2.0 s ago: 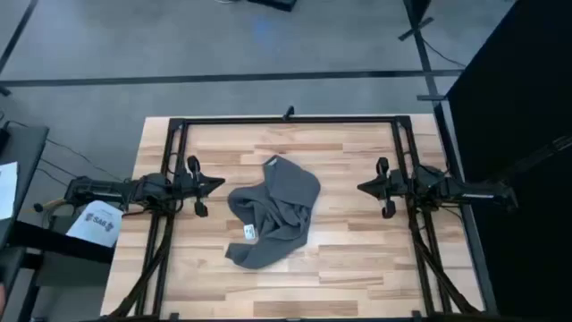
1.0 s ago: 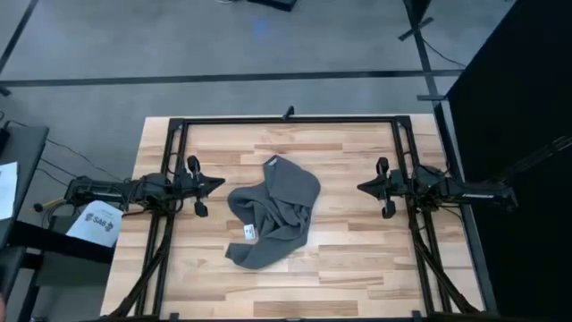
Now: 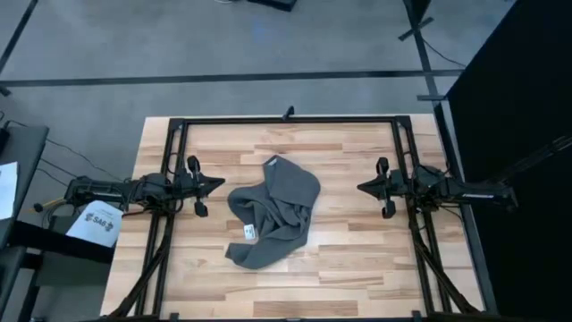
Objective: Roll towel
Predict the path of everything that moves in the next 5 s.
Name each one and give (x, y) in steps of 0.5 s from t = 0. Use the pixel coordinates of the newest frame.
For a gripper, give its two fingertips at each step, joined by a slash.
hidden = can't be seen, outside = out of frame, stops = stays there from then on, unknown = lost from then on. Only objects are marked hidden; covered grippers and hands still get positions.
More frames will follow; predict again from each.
left gripper: (225, 180)/(225, 182) (223, 179)/(223, 180) (225, 204)/(225, 207) (248, 218)/(247, 224) (276, 211)/(275, 221) (275, 196)/(274, 214) (274, 198)/(269, 215) (273, 200)/(266, 214) (270, 204)/(268, 208) (271, 203)/(269, 206) (271, 199)/(270, 202)

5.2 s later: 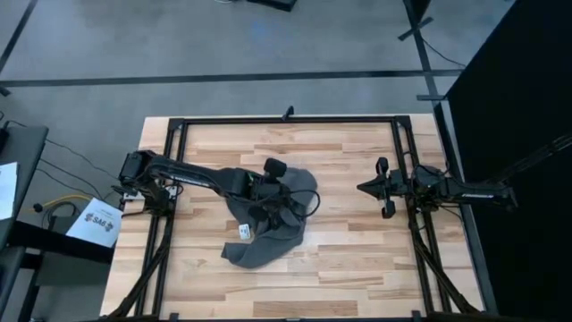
gray towel: (271, 211) (265, 207) (262, 206) (264, 212) (264, 211) (264, 210) (264, 209) (264, 209) (268, 208) (278, 203) (284, 199)
left gripper: (272, 197)/(270, 200) (274, 181)/(274, 185) (273, 179)/(273, 182) (276, 185)/(276, 189) (282, 179)/(282, 182) (283, 177)/(283, 180) (283, 176)/(283, 179) (283, 175)/(283, 178) (281, 173)/(281, 180) (279, 166)/(280, 180) (287, 159)/(288, 176)
right gripper: (357, 186)/(357, 188) (357, 186)/(357, 188) (357, 184)/(357, 186) (354, 182)/(354, 184) (342, 182)/(342, 186) (311, 180)/(311, 188) (304, 179)/(303, 185) (297, 177)/(295, 183) (303, 173)/(302, 177) (317, 162)/(315, 166) (318, 159)/(317, 163)

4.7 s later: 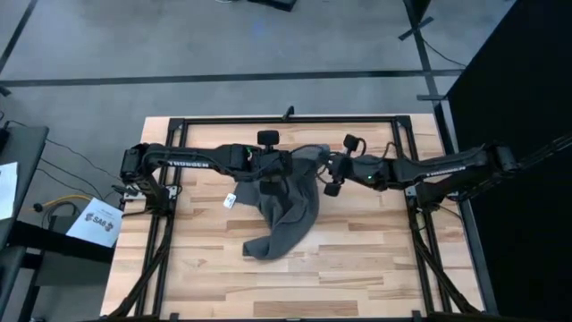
gray towel: (283, 199) (284, 199) (284, 199) (282, 190) (274, 186) (267, 182) (267, 182) (266, 181) (266, 180) (265, 178) (265, 170)
left gripper: (280, 163)/(281, 179) (291, 157)/(292, 174) (294, 163)/(294, 172) (286, 139)/(287, 143) (281, 134)/(282, 138) (276, 131)/(278, 134) (274, 131)/(276, 134) (273, 131)/(274, 134) (273, 131)/(274, 134) (269, 126)/(271, 130) (257, 92)/(259, 96)
right gripper: (319, 157)/(318, 161) (317, 160)/(316, 164) (317, 160)/(316, 164) (316, 156)/(314, 162) (299, 155)/(296, 166) (283, 155)/(280, 171) (270, 159)/(268, 174) (262, 162)/(261, 174) (264, 163)/(263, 170) (264, 164)/(264, 168) (287, 152)/(287, 155)

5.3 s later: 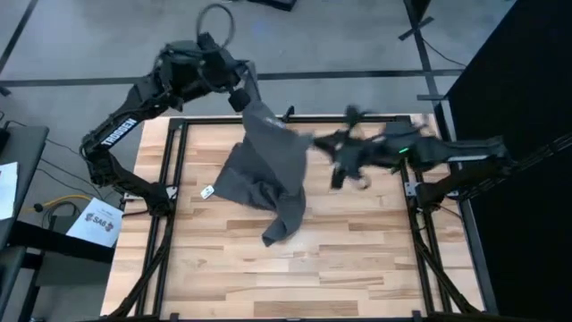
gray towel: (266, 164) (278, 126) (287, 100) (295, 119) (311, 126) (302, 86) (299, 145) (296, 201) (292, 219) (288, 224) (287, 224)
left gripper: (248, 63)/(250, 66) (218, 28)/(220, 31) (193, 6)/(196, 10) (214, 25)/(213, 31) (258, 21)/(251, 32) (233, 4)/(231, 15) (241, 117)/(238, 124) (249, 212)/(247, 216) (245, 260)/(243, 263) (229, 272)/(228, 275) (222, 271)/(220, 274)
right gripper: (311, 140)/(311, 143) (336, 80)/(338, 87) (356, 39)/(360, 49) (359, 44)/(363, 55) (360, 16)/(363, 26) (366, 13)/(371, 24) (339, 133)/(341, 139) (312, 230)/(314, 235) (299, 274)/(300, 279) (294, 264)/(297, 275) (297, 229)/(303, 252)

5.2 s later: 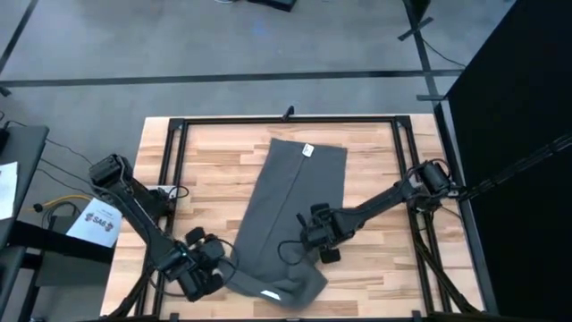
gray towel: (287, 224) (292, 209) (297, 194) (297, 193) (297, 193) (297, 195) (297, 198) (297, 198) (297, 198) (297, 198) (291, 196)
left gripper: (219, 270)/(217, 274) (242, 249)/(241, 254) (265, 227)/(265, 234) (270, 191)/(270, 205) (290, 181)/(291, 195) (281, 180)/(283, 196) (273, 179)/(275, 197) (272, 179)/(275, 197) (270, 181)/(272, 200) (285, 171)/(289, 187) (276, 167)/(279, 183)
right gripper: (299, 215)/(305, 243) (307, 198)/(311, 225) (315, 182)/(317, 206) (318, 202)/(321, 225) (324, 214)/(326, 225) (337, 199)/(337, 220) (349, 185)/(348, 215) (341, 203)/(345, 230) (347, 205)/(351, 231) (321, 183)/(322, 199) (309, 174)/(309, 183)

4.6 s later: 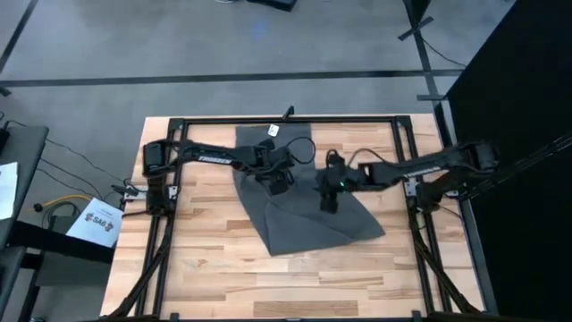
gray towel: (297, 198) (290, 195) (306, 181) (312, 178) (313, 179) (311, 182) (312, 188) (316, 196) (320, 203) stops
left gripper: (289, 168)/(294, 183) (272, 167)/(275, 183) (257, 179)/(256, 194) (237, 191)/(232, 205) (253, 184)/(252, 199) (250, 184)/(251, 195) (241, 189)/(241, 196) (250, 191)/(250, 198) (252, 191)/(253, 198) (245, 189)/(246, 195) (259, 187)/(262, 194)
right gripper: (315, 178)/(315, 191) (307, 174)/(308, 182) (319, 160)/(319, 167) (326, 159)/(327, 165) (319, 176)/(320, 184) (319, 188)/(320, 197) (323, 194)/(324, 207) (326, 197)/(327, 222) (328, 201)/(330, 233) (329, 207)/(334, 238) (330, 206)/(336, 236)

